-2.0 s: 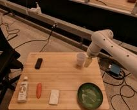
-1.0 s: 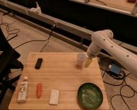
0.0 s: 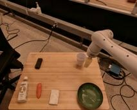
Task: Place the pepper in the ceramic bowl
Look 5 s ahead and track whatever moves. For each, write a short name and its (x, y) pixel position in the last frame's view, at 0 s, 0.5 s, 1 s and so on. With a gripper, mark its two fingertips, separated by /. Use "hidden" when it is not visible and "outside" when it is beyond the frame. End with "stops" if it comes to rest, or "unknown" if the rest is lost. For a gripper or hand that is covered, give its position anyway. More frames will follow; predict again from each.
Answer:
robot's right gripper: (86, 66)/(88, 54) (85, 64)/(84, 51) (70, 70)/(65, 56) (62, 83)/(51, 70) (63, 82)/(52, 70) (52, 81)/(40, 71) (45, 84)/(34, 74) (45, 84)/(33, 74) (43, 87)/(31, 79) (42, 91)/(30, 82) (44, 93)/(32, 85)

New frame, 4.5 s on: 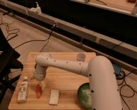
red pepper: (39, 91) (39, 91) (39, 92) (40, 91) (44, 87) (54, 84) (64, 83) (67, 83) (72, 82) (84, 81) (88, 89)
robot's right gripper: (42, 91)/(30, 82) (44, 93)/(32, 85) (41, 93)/(36, 89) (40, 89)/(39, 88) (46, 86)/(45, 85) (55, 83)/(55, 82) (66, 83)/(66, 82) (70, 83)/(69, 82) (74, 80)/(74, 79) (87, 81)/(87, 80) (90, 92)/(90, 87)

